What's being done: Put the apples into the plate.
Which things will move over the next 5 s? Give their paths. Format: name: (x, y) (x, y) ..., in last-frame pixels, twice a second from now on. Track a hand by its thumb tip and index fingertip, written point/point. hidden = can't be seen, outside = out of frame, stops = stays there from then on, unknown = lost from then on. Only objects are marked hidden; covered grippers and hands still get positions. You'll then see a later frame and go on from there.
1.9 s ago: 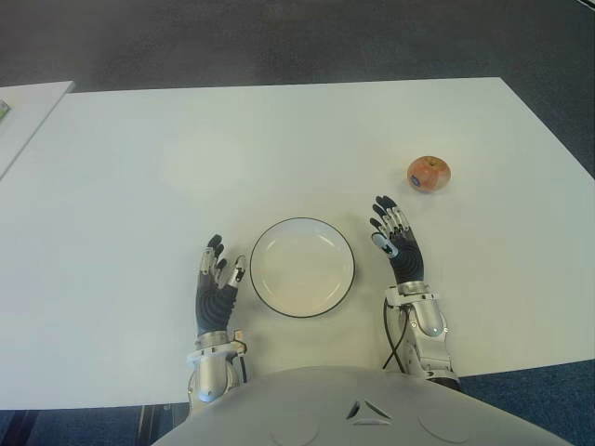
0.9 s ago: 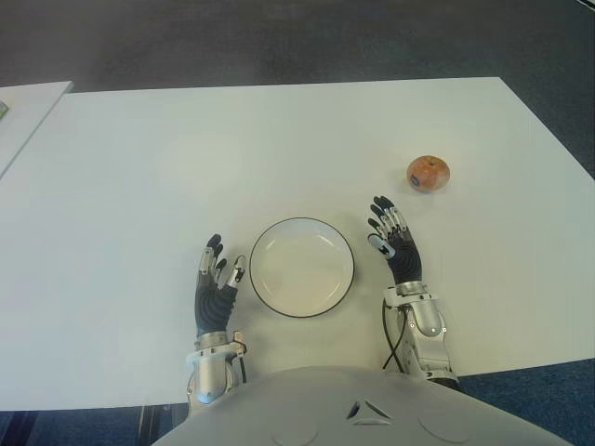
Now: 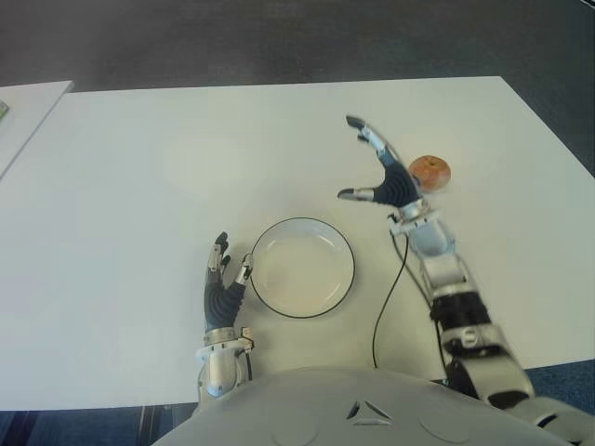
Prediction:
left robot hand: (249, 255)/(222, 236) (257, 249)/(230, 230) (255, 251)/(227, 230) (254, 252)/(225, 231) (253, 253)/(224, 232) (252, 255)/(224, 234) (250, 257)/(222, 235) (251, 256)/(223, 233) (245, 258)/(218, 235) (244, 260)/(216, 237) (237, 261)/(211, 237)
right robot hand: (338, 194)/(347, 117) (334, 173)/(322, 100) (348, 160)/(338, 90) (363, 147)/(355, 80) (376, 137)/(371, 72) (385, 144)/(384, 85) (391, 156)/(394, 102) (394, 162)/(402, 115) (399, 170)/(411, 127) (403, 177)/(417, 137) (404, 182)/(419, 142)

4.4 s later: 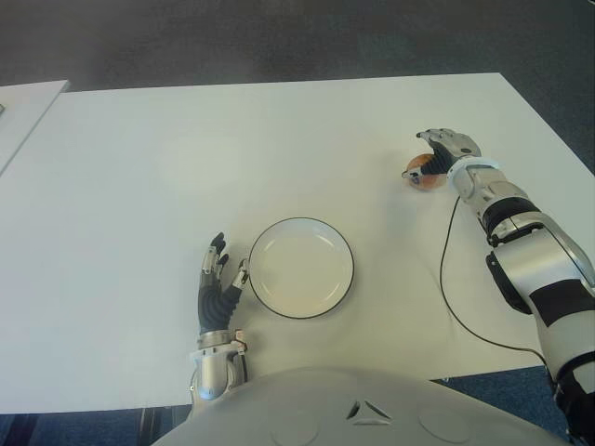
red apple: (429, 174) (429, 174) (429, 174) (429, 174) (429, 174) (429, 174) (429, 174) (429, 174) (429, 174) (429, 174) (430, 162)
left robot hand: (245, 260)/(218, 237) (238, 260)/(212, 237) (231, 261)/(206, 238) (225, 262)/(201, 238) (223, 266)/(198, 240) (221, 269)/(196, 241) (220, 273)/(193, 243) stops
right robot hand: (403, 176)/(416, 136) (404, 181)/(419, 141) (405, 186)/(421, 146) (405, 190)/(423, 150) (404, 191)/(424, 152) (403, 193)/(424, 154) (402, 194)/(425, 156) (401, 192)/(425, 157) (401, 190)/(426, 157) (401, 190)/(426, 157) (401, 179)/(429, 144)

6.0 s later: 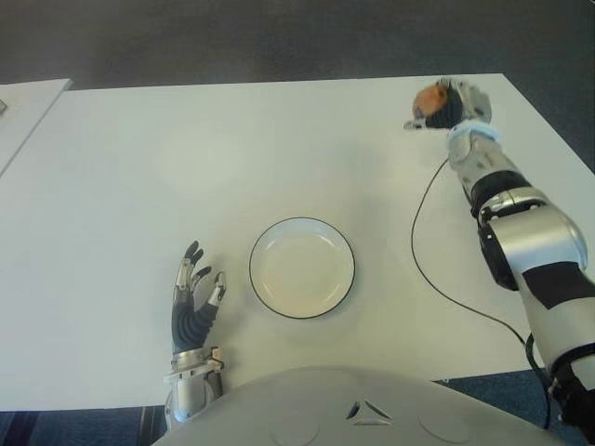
red apple: (435, 104) (419, 74) (402, 70) (363, 87) (332, 111) (317, 140) (313, 174) (316, 206) (320, 228) (324, 243) (320, 252)
left robot hand: (222, 272)/(195, 242) (223, 269)/(196, 238) (224, 268)/(199, 236) (224, 266)/(200, 236) (226, 264)/(202, 235) (229, 260)/(206, 232) (233, 257)/(209, 231) (237, 256)/(212, 231) (239, 256)/(214, 231) (248, 255)/(223, 231) (253, 254)/(226, 228)
right robot hand: (404, 126)/(438, 83) (389, 103)/(423, 50) (375, 102)/(402, 46) (342, 123)/(355, 62) (319, 149)/(315, 86) (312, 178)/(294, 118) (317, 211)/(285, 158) (329, 241)/(284, 198) (338, 260)/(288, 223) (346, 272)/(294, 240) (344, 280)/(292, 251)

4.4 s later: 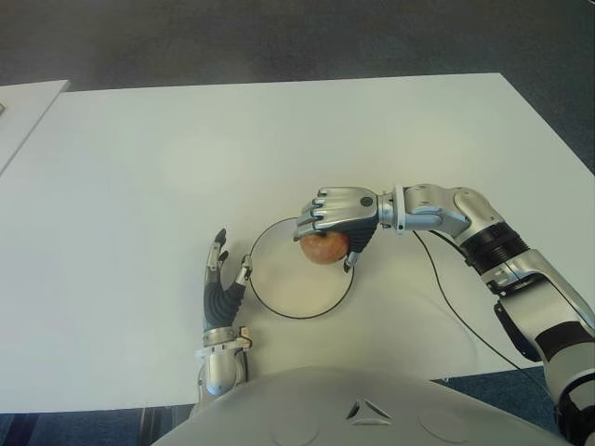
red apple: (324, 242) (321, 251) (317, 259) (307, 265) (304, 266) (305, 266) (307, 266) (310, 267) (316, 265) (321, 264) (320, 266)
white plate with dark rim: (302, 268) (301, 269) (301, 270) (293, 272) (289, 273) (291, 273) (294, 272) stops
left robot hand: (247, 256)/(222, 231) (253, 254)/(225, 229) (258, 252)/(228, 226) (267, 251)/(236, 223) (268, 250)/(237, 224) (269, 249)/(238, 223) (271, 248)/(241, 221) (273, 247)/(244, 218) (246, 246)/(220, 222) (221, 246)/(197, 225) (217, 243)/(193, 224)
right robot hand: (347, 271)/(295, 239) (344, 279)/(292, 249) (342, 286)/(290, 260) (334, 291)/(282, 265) (330, 292)/(278, 266) (330, 294)/(278, 267) (330, 297)/(279, 269) (330, 300)/(279, 270) (331, 287)/(270, 255) (331, 270)/(264, 235) (328, 254)/(259, 213)

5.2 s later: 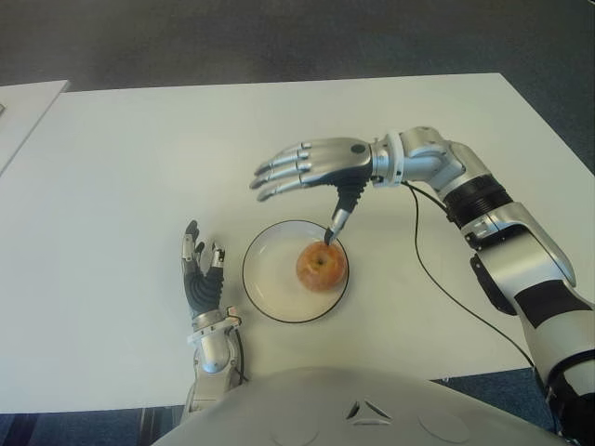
left robot hand: (216, 243)/(192, 224) (216, 242)/(192, 225) (218, 243)/(195, 226) (219, 242)/(198, 224) (215, 245)/(193, 226) (211, 246)/(187, 227) (207, 247)/(181, 227) (206, 247)/(179, 227) (208, 247)/(181, 228) (204, 247)/(177, 228) (197, 248)/(170, 229)
right robot hand: (327, 244)/(258, 200) (326, 209)/(258, 151) (371, 138)/(324, 83) (380, 144)/(366, 118) (384, 153)/(375, 136) (379, 162)/(371, 146) (374, 171)/(368, 155) (363, 178)/(357, 160) (353, 187)/(345, 165) (351, 193)/(339, 167) (350, 196)/(338, 168)

